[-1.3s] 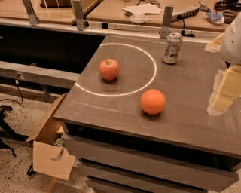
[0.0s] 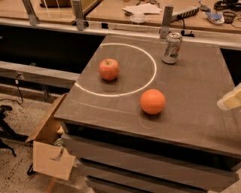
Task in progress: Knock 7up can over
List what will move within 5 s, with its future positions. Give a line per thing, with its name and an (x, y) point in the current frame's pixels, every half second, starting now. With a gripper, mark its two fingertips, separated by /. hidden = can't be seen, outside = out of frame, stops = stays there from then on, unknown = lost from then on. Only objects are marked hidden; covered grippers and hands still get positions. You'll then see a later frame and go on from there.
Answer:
robot gripper: (220, 105)/(223, 99) (217, 98)/(222, 92) (215, 91)/(221, 86) (208, 82)/(215, 77) (195, 69)/(205, 64) (185, 58)/(195, 54) (174, 52)/(182, 48) (164, 51)/(173, 45) (154, 53)/(166, 44) (156, 50)/(163, 43) (159, 47)/(165, 41)

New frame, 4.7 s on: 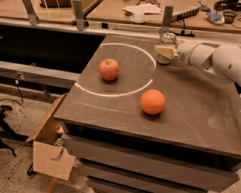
silver 7up can: (166, 48) (173, 43) (183, 39) (185, 41) (181, 41) (177, 42) (174, 51) (166, 64) (160, 67) (161, 72) (162, 75)
robot gripper: (156, 49)/(163, 43) (163, 45)/(169, 37) (172, 45)/(177, 33) (175, 49)/(178, 33) (174, 52)/(173, 33) (175, 56)/(168, 34) (176, 65)/(165, 43) (168, 77)/(155, 58) (164, 78)/(148, 62) (175, 83)/(146, 56) (185, 85)/(146, 47)

